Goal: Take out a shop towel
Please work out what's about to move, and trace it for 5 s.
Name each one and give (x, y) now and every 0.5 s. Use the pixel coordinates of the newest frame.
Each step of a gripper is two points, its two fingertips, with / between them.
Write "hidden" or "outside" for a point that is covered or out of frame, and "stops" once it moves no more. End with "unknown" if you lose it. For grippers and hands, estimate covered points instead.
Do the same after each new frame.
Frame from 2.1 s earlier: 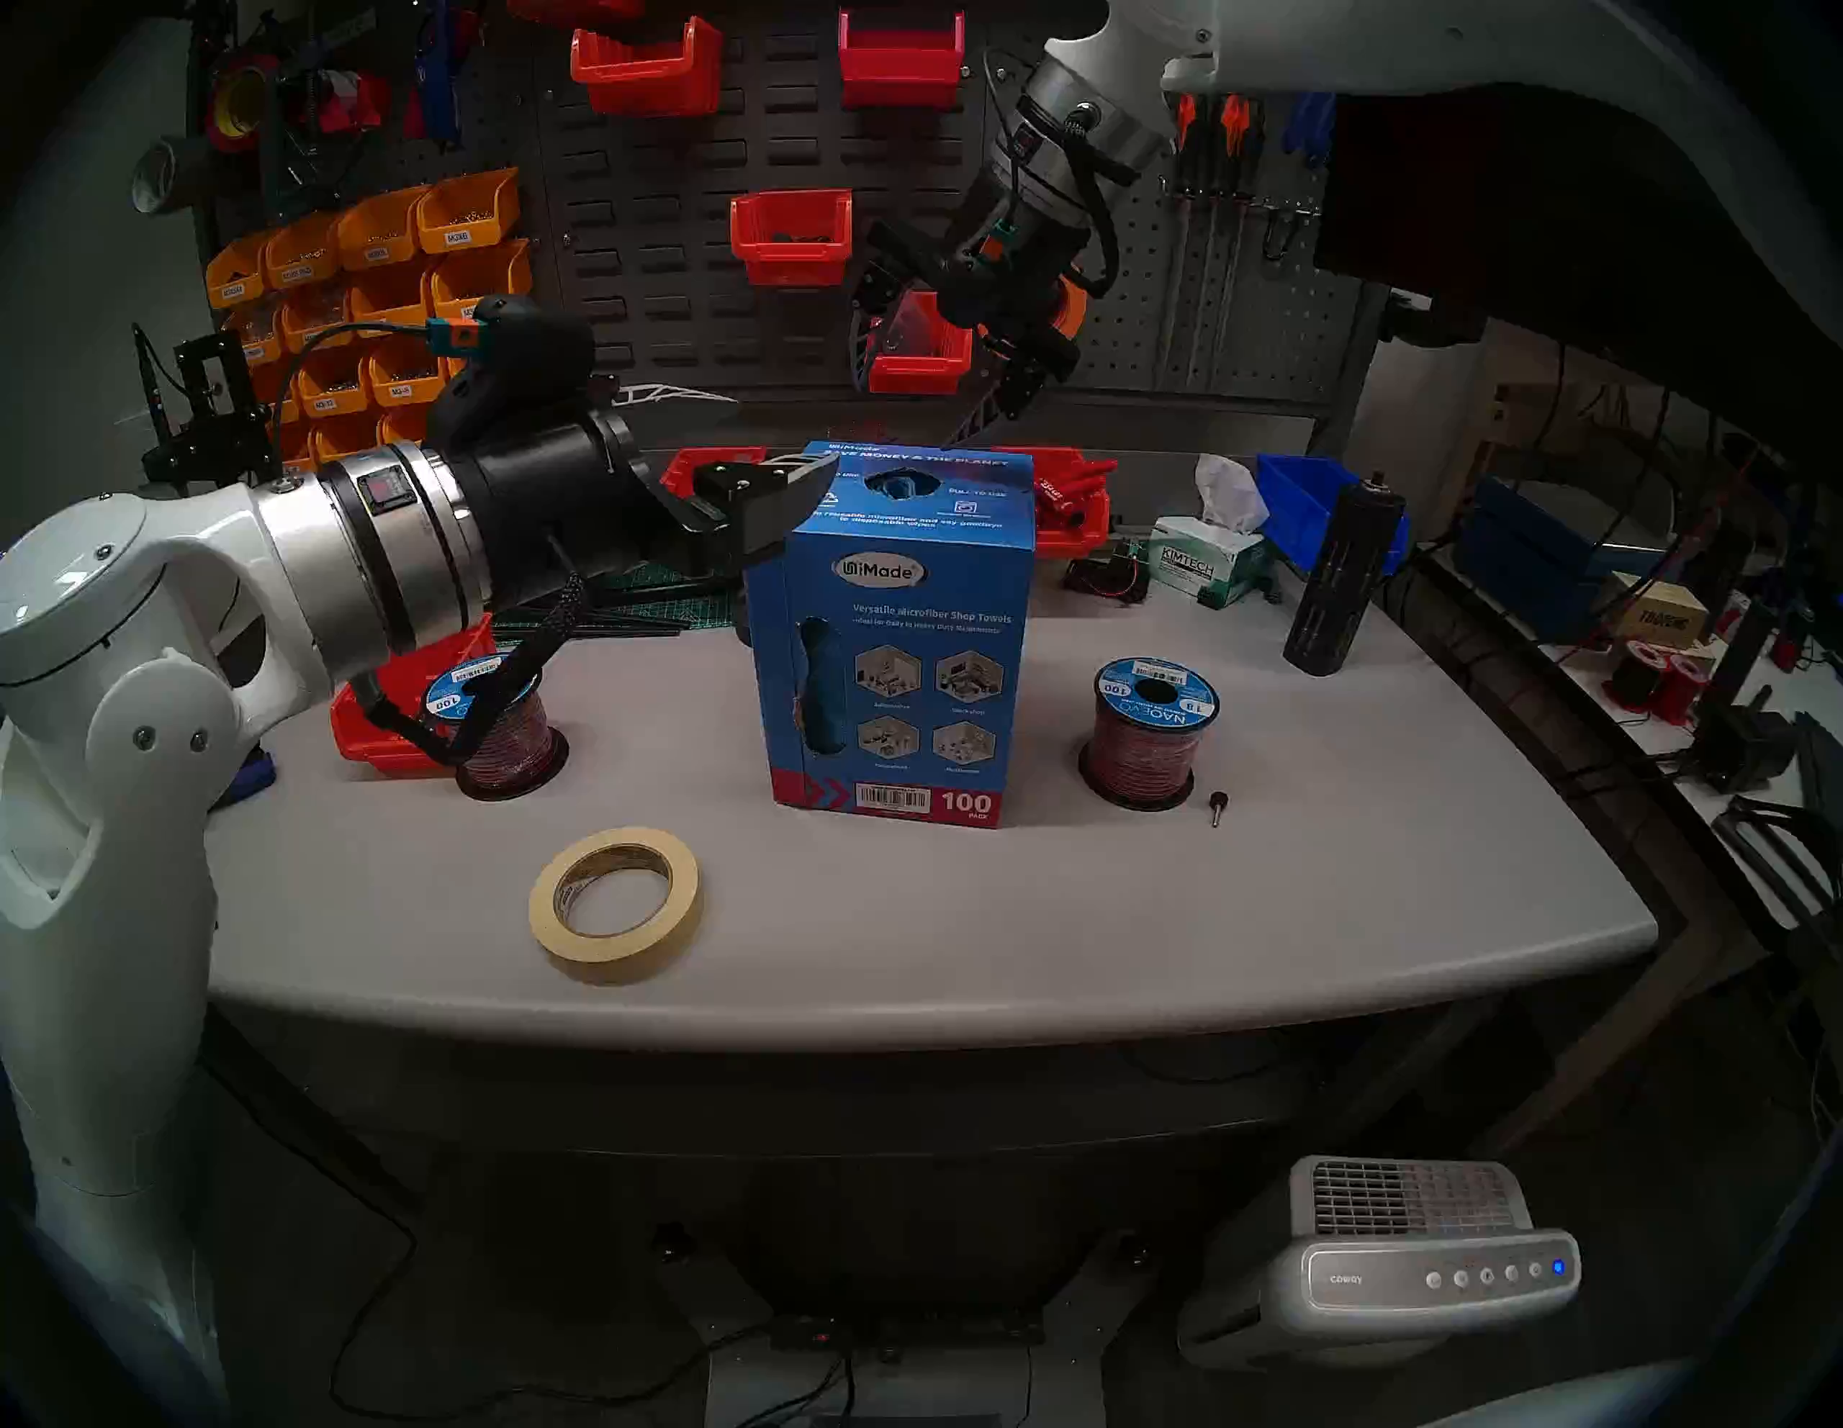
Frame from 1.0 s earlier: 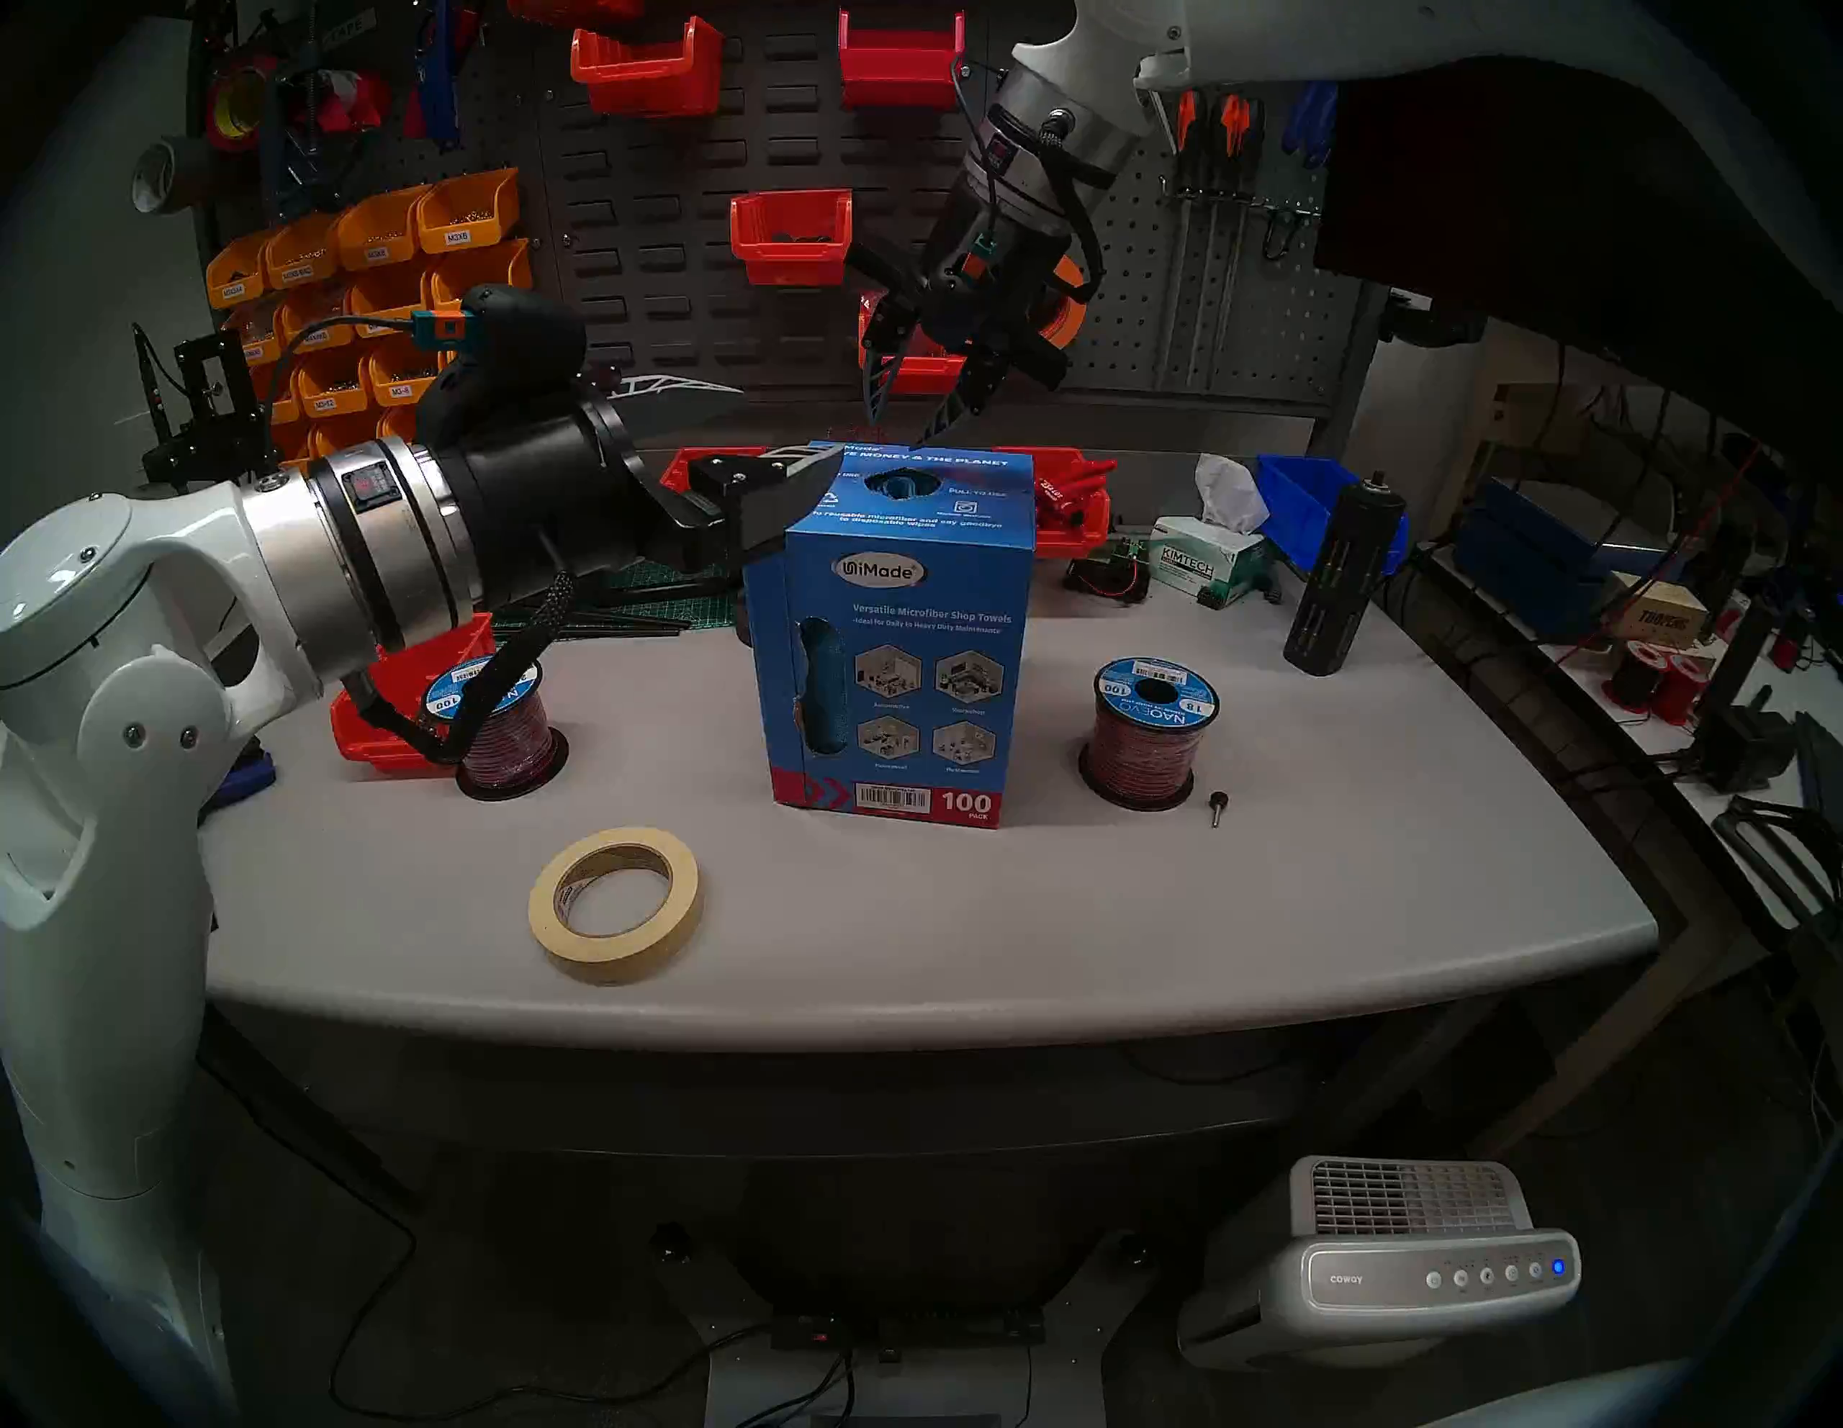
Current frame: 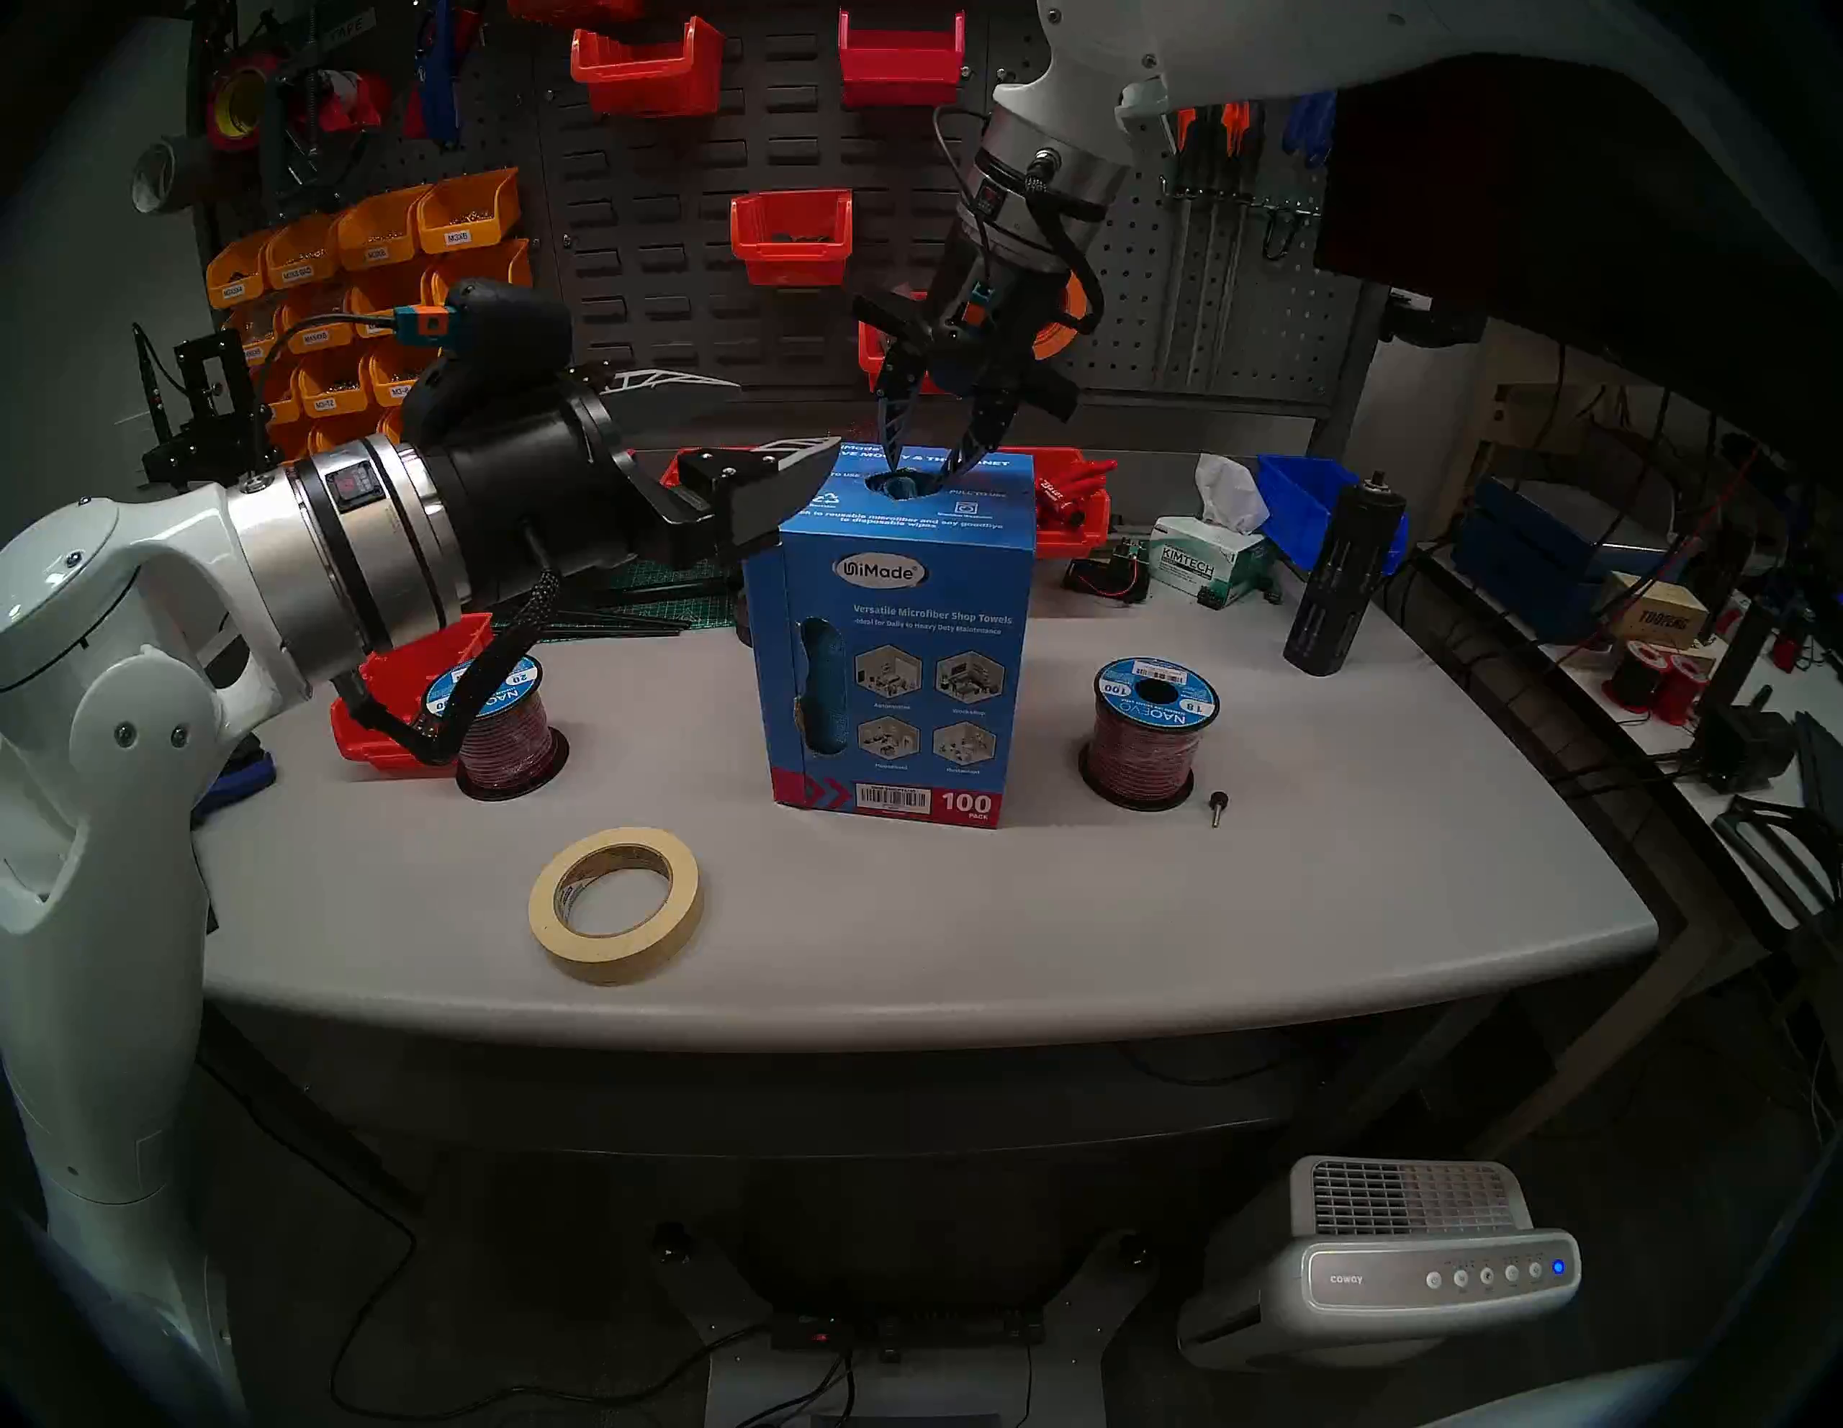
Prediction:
robot's left gripper: (671, 402)/(766, 459) (664, 404)/(759, 461) (653, 408)/(748, 465) (647, 413)/(742, 469) (642, 419)/(737, 475) (635, 422)/(730, 478) (629, 429)/(724, 485) (623, 437)/(717, 492) (617, 449)/(710, 502) stops
robot's right gripper: (920, 417)/(968, 441) (917, 421)/(967, 443) (917, 419)/(967, 441) (918, 421)/(971, 444) (917, 421)/(975, 446) (923, 436)/(964, 452) (925, 441)/(969, 457) (930, 446)/(959, 457) (937, 457)/(955, 463) (946, 454)/(949, 455) (950, 424)/(952, 425)

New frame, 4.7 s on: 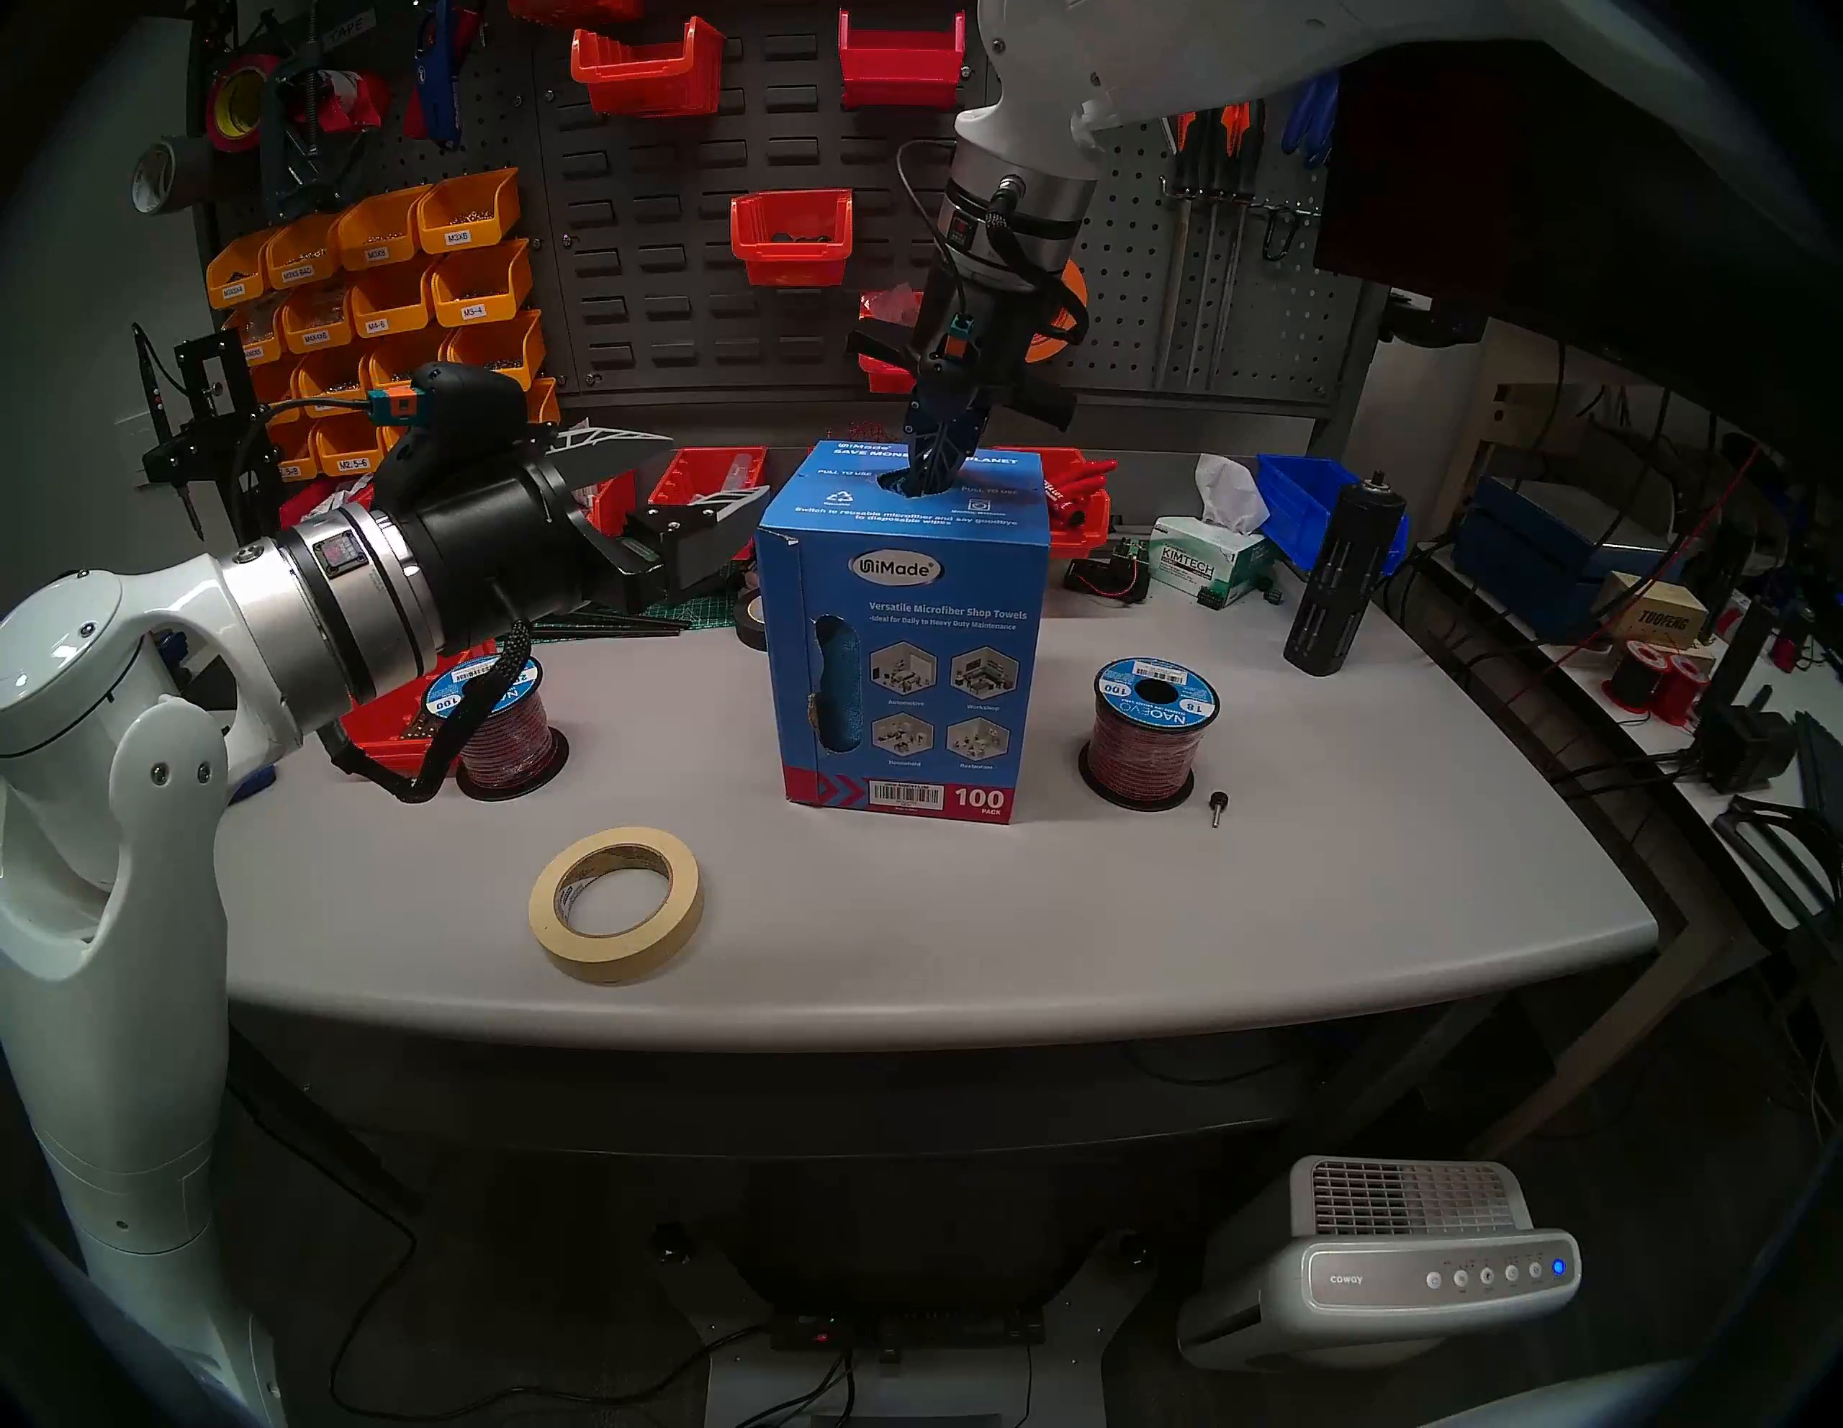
blue shop towel: hidden (919, 487) (910, 469) (910, 455) (900, 434) (887, 412) (876, 386) (868, 363) stops
robot's left gripper: (612, 458)/(705, 510) (616, 456)/(709, 510) (621, 454)/(714, 509) (629, 448)/(722, 506) (635, 447)/(727, 505) (641, 448)/(733, 507) (653, 449)/(744, 509) (664, 448)/(755, 510) (673, 446)/(763, 510) (681, 443)/(771, 508) (697, 437)/(787, 505)
robot's right gripper: (948, 444)/(951, 445) (946, 413)/(949, 414) (926, 371)/(928, 373) (921, 343)/(923, 344) (912, 294)/(915, 296) (906, 242)/(909, 243) (910, 196)/(913, 198) (916, 149)/(919, 151) (920, 140)/(923, 143) (933, 125)/(936, 129) (896, 56)/(985, 157)

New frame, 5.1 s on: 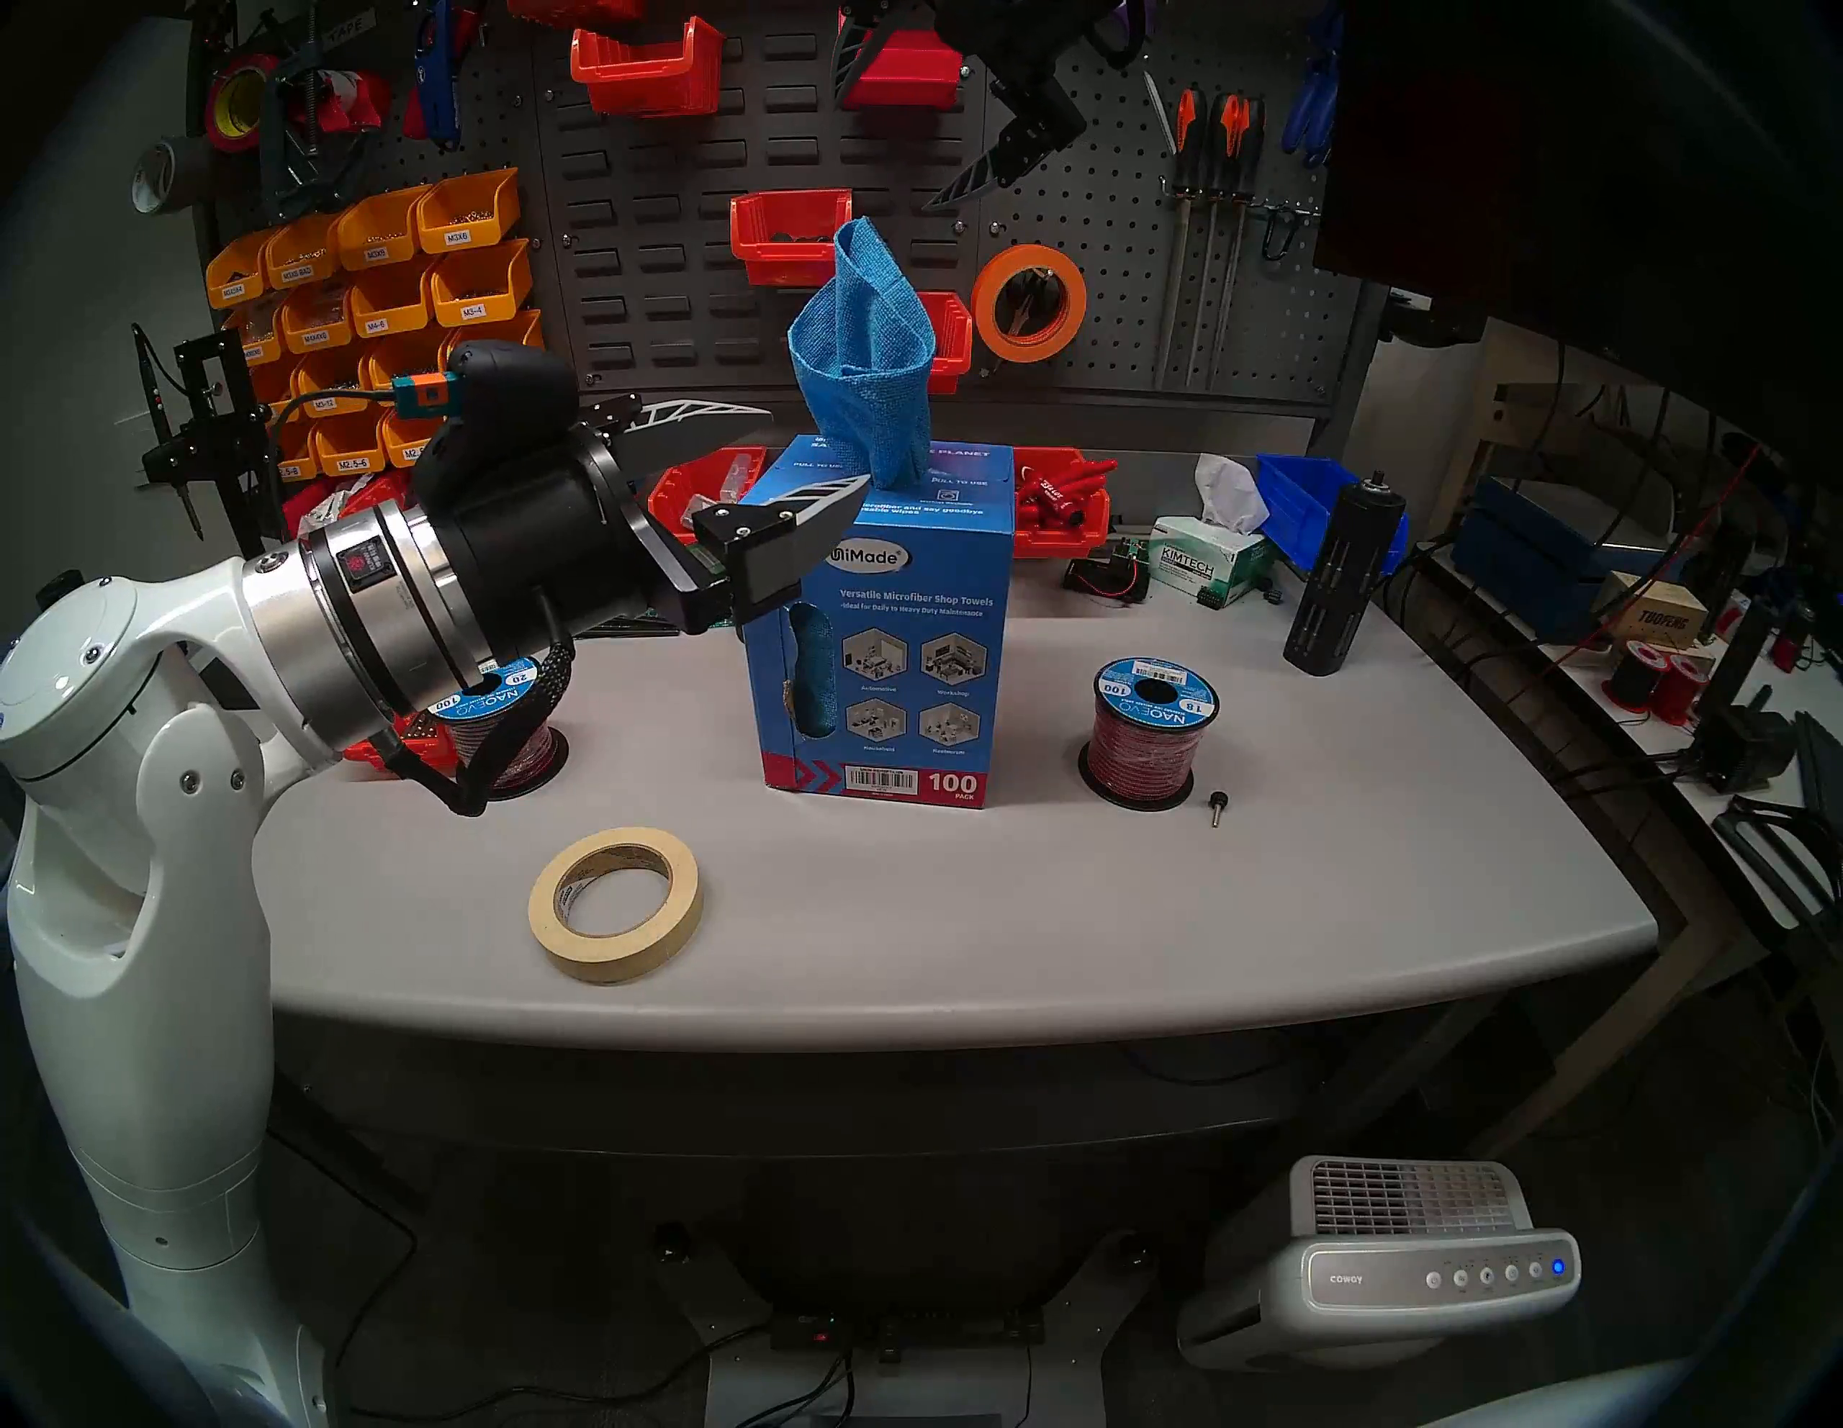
robot's left gripper: (701, 436)/(790, 505) (709, 426)/(799, 497) (716, 416)/(808, 488) (728, 406)/(821, 480) (750, 399)/(843, 477) (761, 393)/(856, 472) (753, 385)/(851, 461) (749, 382)/(848, 456) (745, 378)/(844, 451) (737, 375)/(838, 445) (730, 375)/(830, 443)
robot's right gripper: (888, 52)/(978, 154) (829, 36)/(921, 141) (798, 28)/(892, 135) (795, 51)/(890, 159) (804, 73)/(898, 181) (809, 97)/(903, 205) (815, 104)/(908, 211) (836, 108)/(927, 215) (834, 133)/(925, 238) (806, 151)/(898, 255) (799, 153)/(891, 257)

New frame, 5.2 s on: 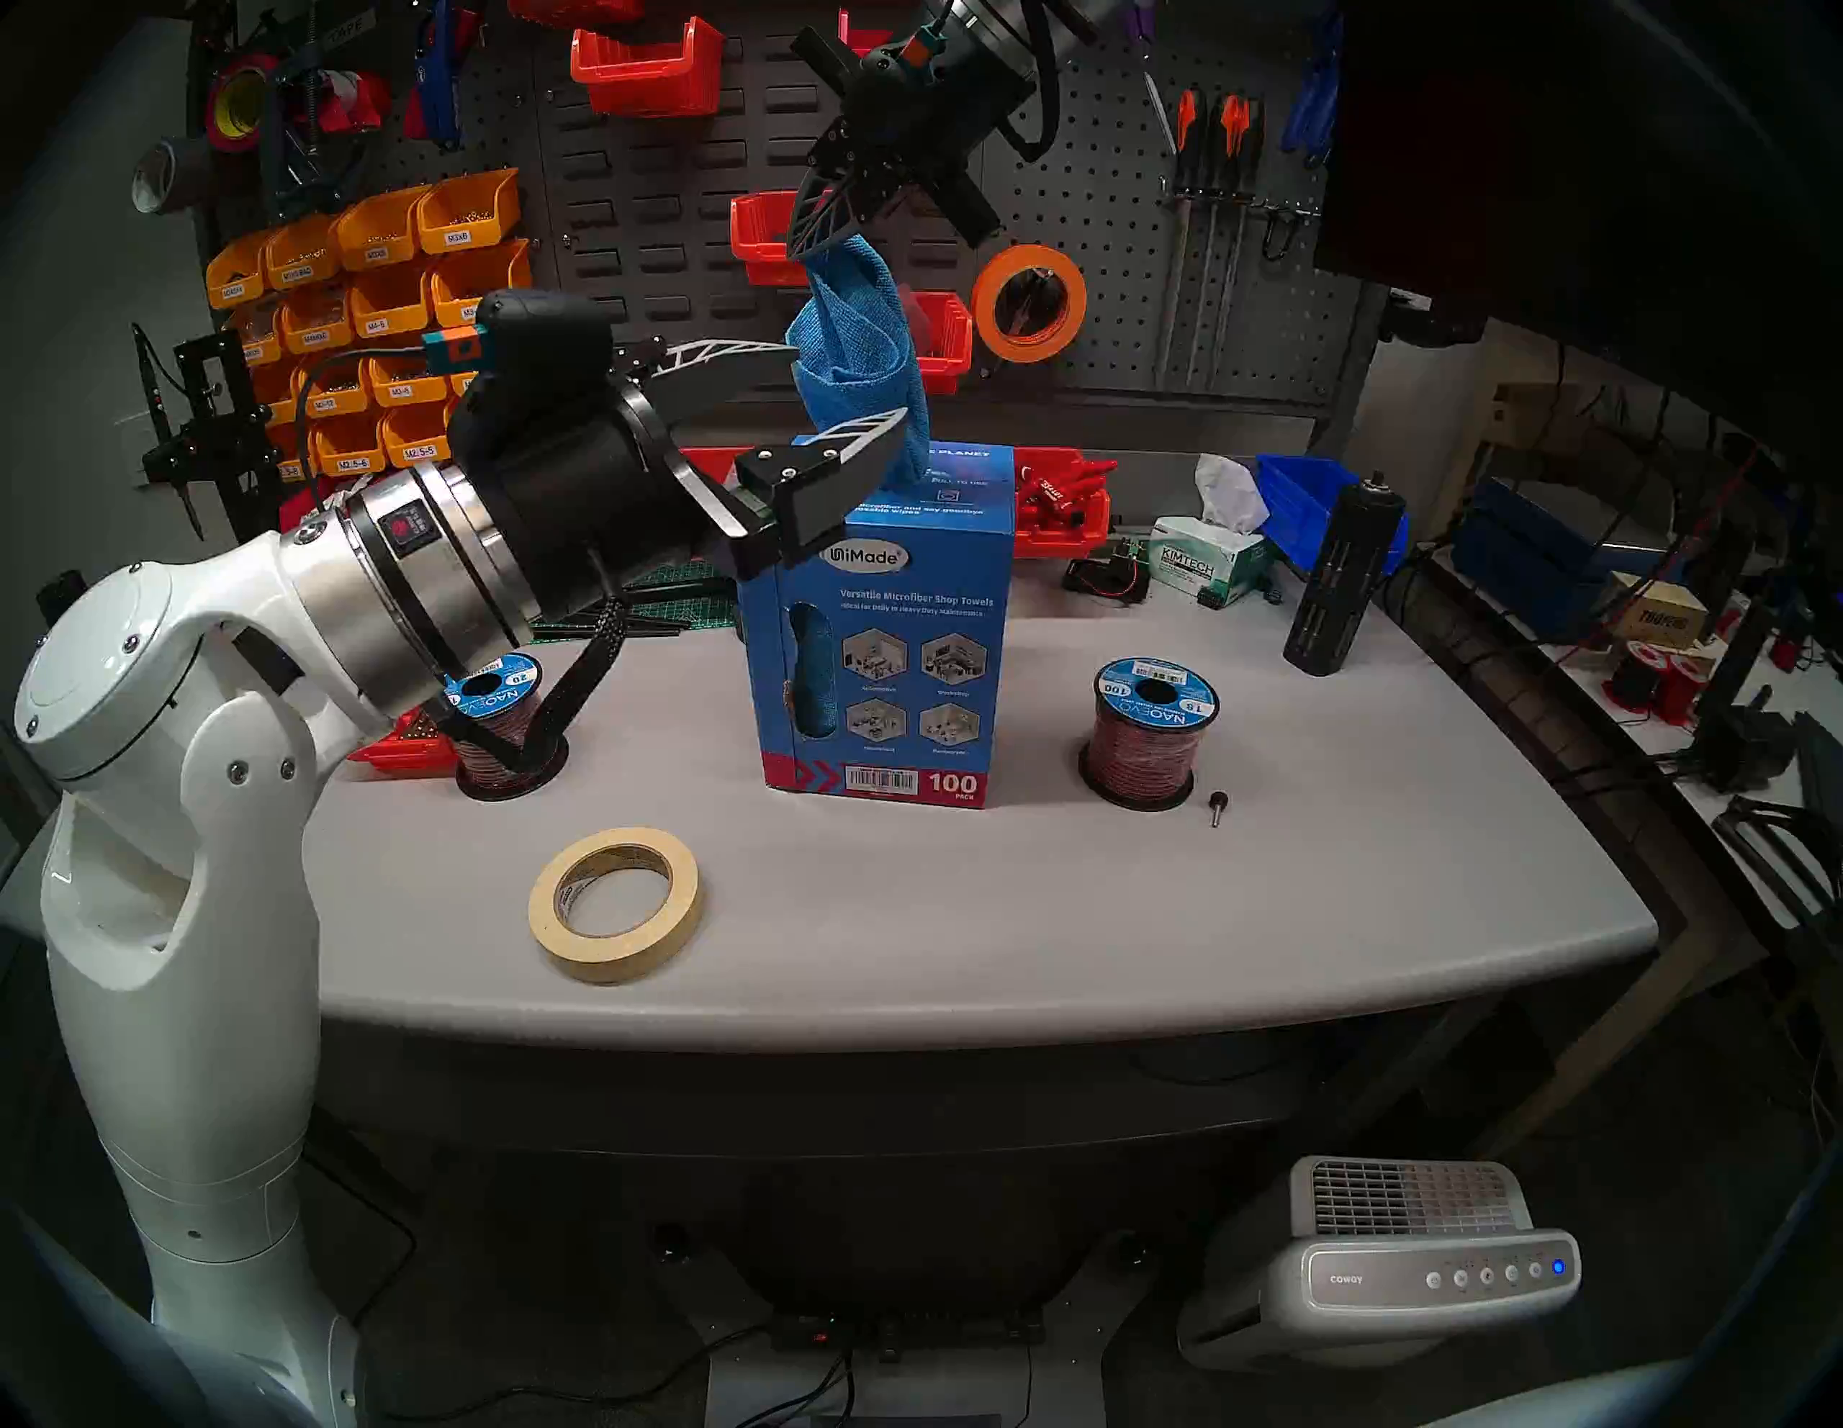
robot's right gripper: (799, 153)/(891, 257) (848, 208)/(851, 211) (807, 146)/(896, 250) (808, 124)/(896, 229) (814, 98)/(902, 204) (819, 95)/(908, 201) (824, 82)/(913, 188) (825, 86)/(913, 192) (796, 119)/(887, 222) (759, 159)/(851, 258) (788, 120)/(877, 222)

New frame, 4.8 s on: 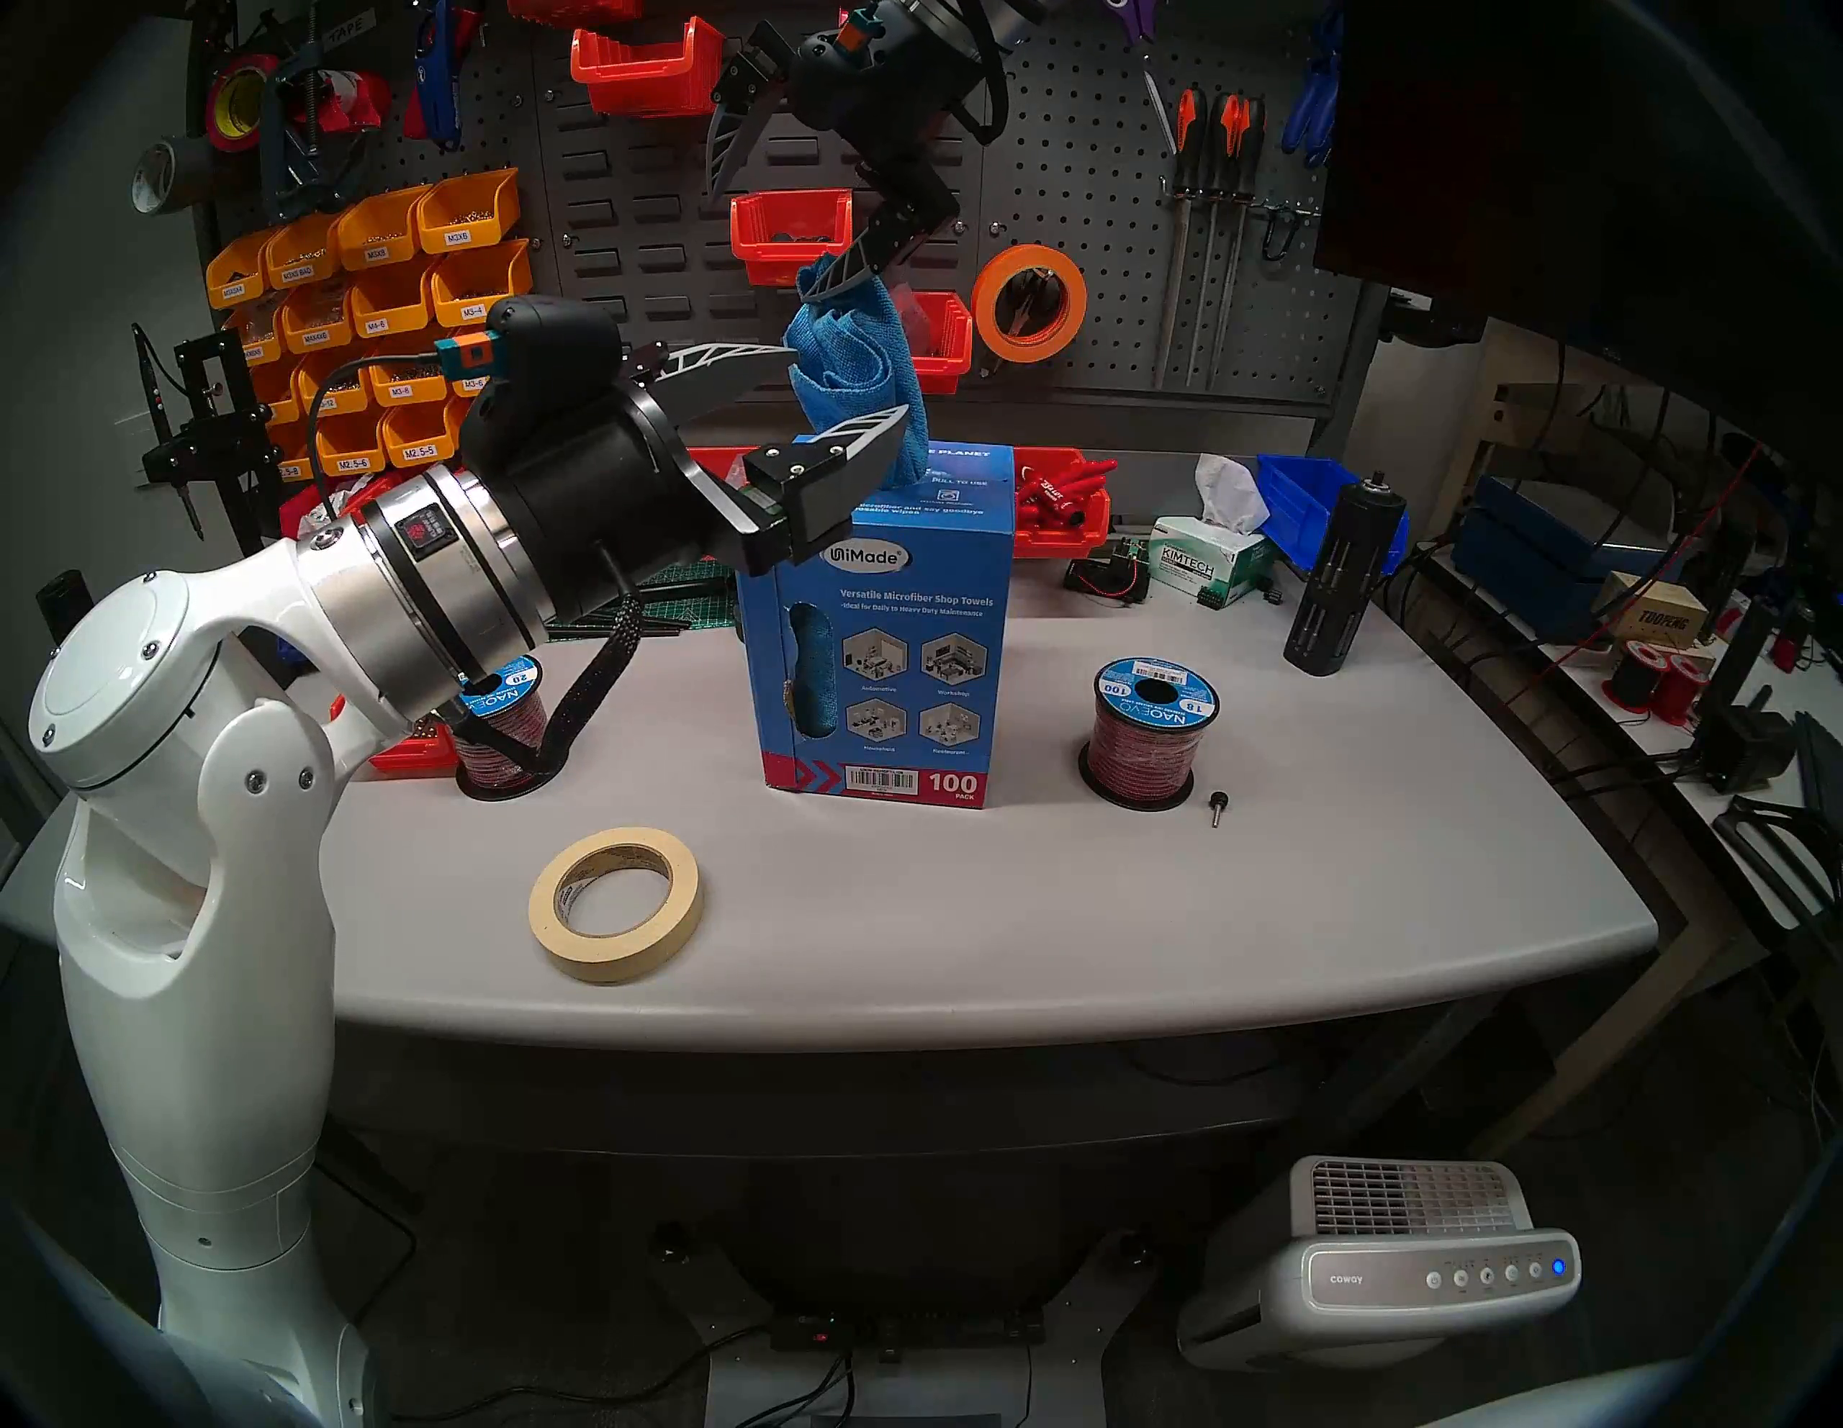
blue shop towel: (855, 369) (861, 357) (860, 357) (858, 357) (858, 362) (858, 367) (858, 371) (855, 363) (854, 334) (856, 296) (887, 279)
robot's left gripper: (730, 379)/(833, 441) (766, 393)/(868, 459) (812, 406)/(914, 477) (827, 398)/(931, 473) (830, 387)/(934, 465) (828, 384)/(933, 462) (825, 384)/(929, 462) (822, 385)/(927, 463) (832, 390)/(936, 469) (849, 401)/(954, 481) (865, 404)/(970, 487)
robot's right gripper: (765, 141)/(856, 242) (828, 85)/(914, 189) (854, 60)/(940, 165) (840, 95)/(927, 200) (840, 145)/(928, 248) (851, 184)/(939, 283) (902, 256)/(916, 271) (892, 206)/(894, 209) (900, 124)/(901, 128) (910, 41)/(912, 45) outside

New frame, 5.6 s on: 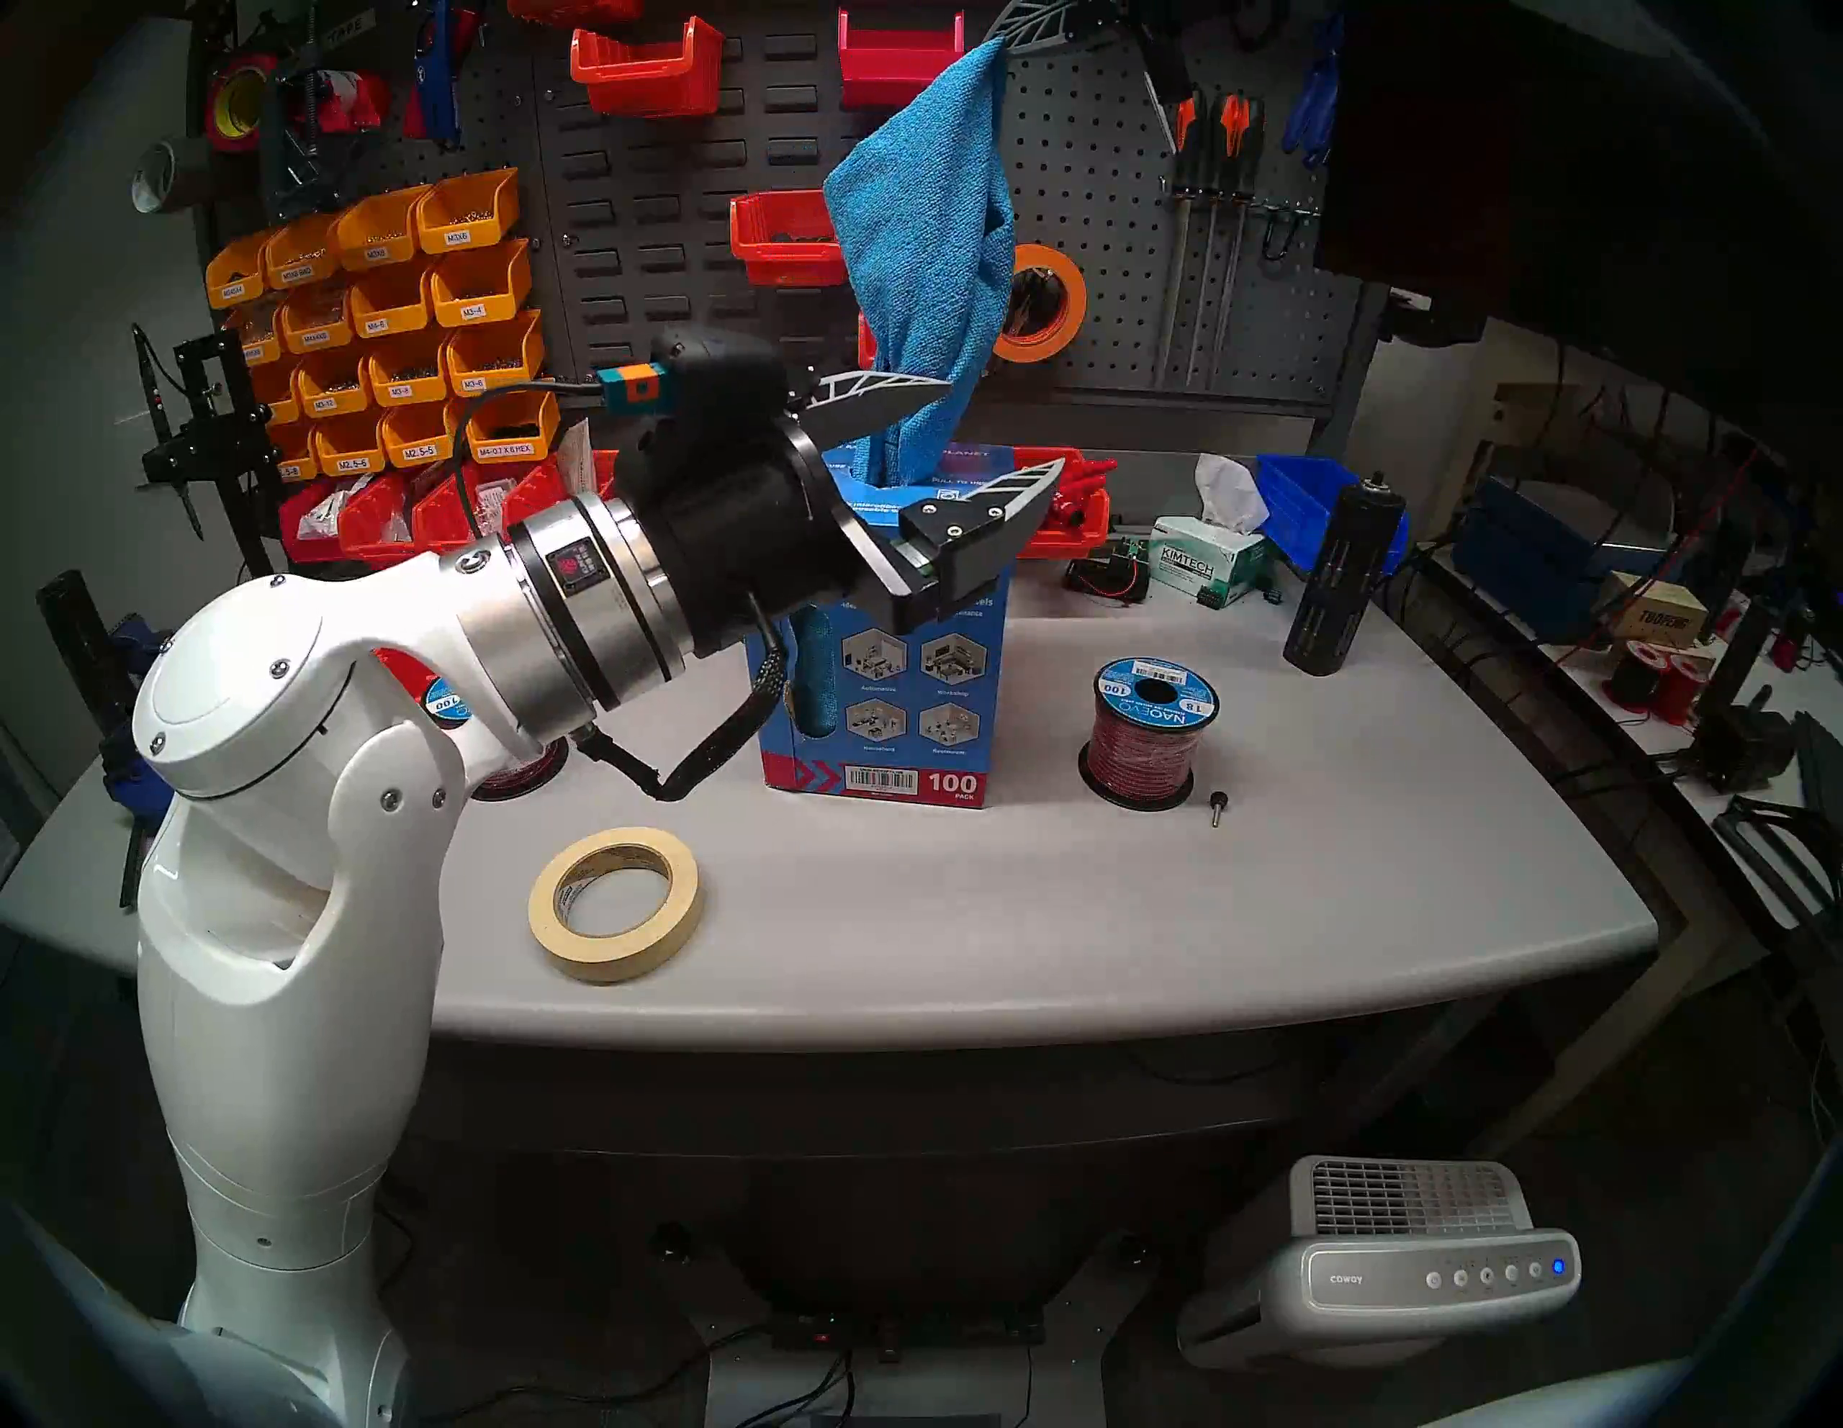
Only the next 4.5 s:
blue shop towel: (924, 259) (994, 288) (994, 354) (1013, 385) (1036, 408) (1058, 428) (1065, 480) (1064, 514) stops
robot's left gripper: (882, 411)/(987, 494) (921, 429)/(1026, 514) (955, 441)/(1059, 528) (955, 443)/(1059, 527) (957, 447)/(1061, 531) (943, 443)/(1047, 526) (938, 442)/(1041, 524) (934, 443)/(1037, 523) (925, 440)/(1027, 521) (877, 401)/(979, 479)
robot's right gripper: (1067, 17)/(1068, 20) (1153, 90)/(1154, 93) (1081, 225)/(1082, 228) (1090, 395)/(1091, 398) (1141, 439)/(1142, 443) (1181, 438)/(1182, 441) (1148, 500)/(1149, 503) (1137, 345)/(1150, 471) (1135, 324)/(1137, 447) (1114, 375)/(1113, 477)

